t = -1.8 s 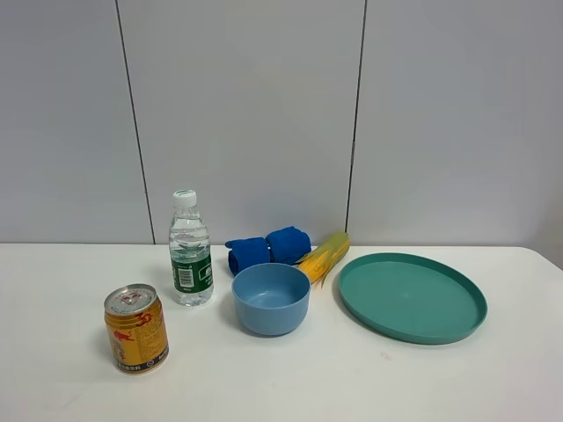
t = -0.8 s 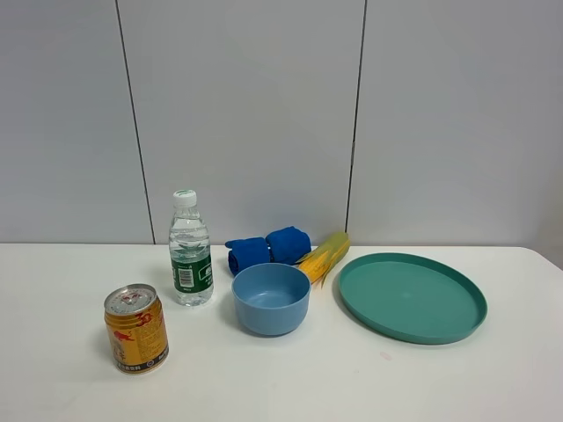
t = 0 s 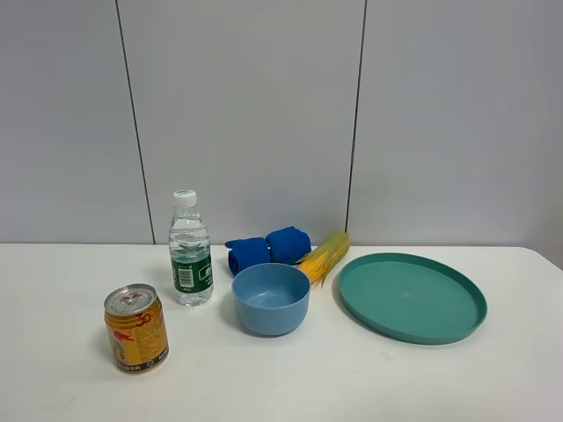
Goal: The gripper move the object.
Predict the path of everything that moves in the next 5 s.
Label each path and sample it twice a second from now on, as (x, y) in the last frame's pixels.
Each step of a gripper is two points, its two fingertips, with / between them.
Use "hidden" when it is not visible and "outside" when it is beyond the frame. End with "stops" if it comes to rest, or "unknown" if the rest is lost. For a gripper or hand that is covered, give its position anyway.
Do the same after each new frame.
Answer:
black robot gripper: outside (519, 53)/(561, 79) (322, 120)/(403, 140) (314, 167)/(388, 181) (306, 213)/(373, 223) (301, 241)/(363, 246) (298, 247)/(358, 249) (295, 253)/(355, 255) (295, 256)/(354, 258) stops

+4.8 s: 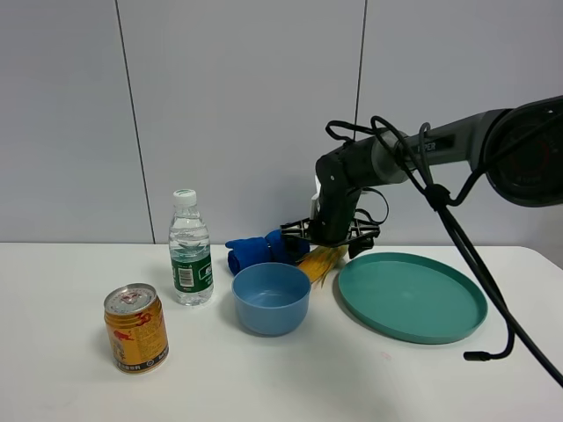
yellow corn cob with green husk: (323, 258) (321, 259) (318, 259) (320, 264) (323, 236) (319, 158) (284, 100) (233, 114) (187, 157) (201, 220) (233, 290)
black robot gripper: (295, 258)/(352, 258) (296, 258)/(348, 259) (300, 258)/(342, 261) (304, 266)/(338, 269) (307, 241)/(338, 242) (296, 168)/(335, 165) (263, 124)/(297, 113) (221, 149)/(241, 131) (178, 196)/(202, 172) (206, 261)/(216, 238) (256, 332)/(246, 312)

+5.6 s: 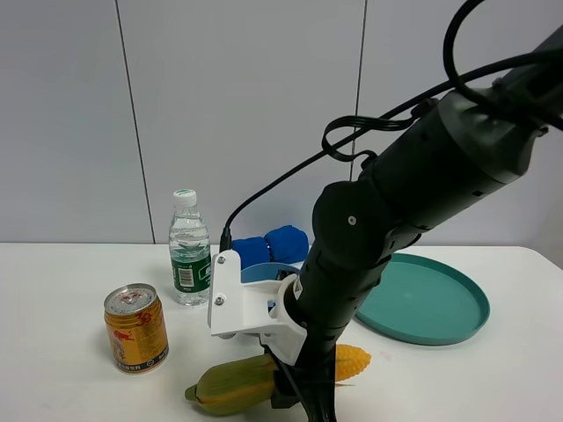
yellow corn cob with green husk: (274, 380) (275, 388) stops
black robot gripper: (320, 420)/(284, 406) (323, 420)/(287, 416) (321, 420)/(288, 416) (301, 409)/(271, 399) (256, 244)/(286, 240) outside outside outside outside outside outside

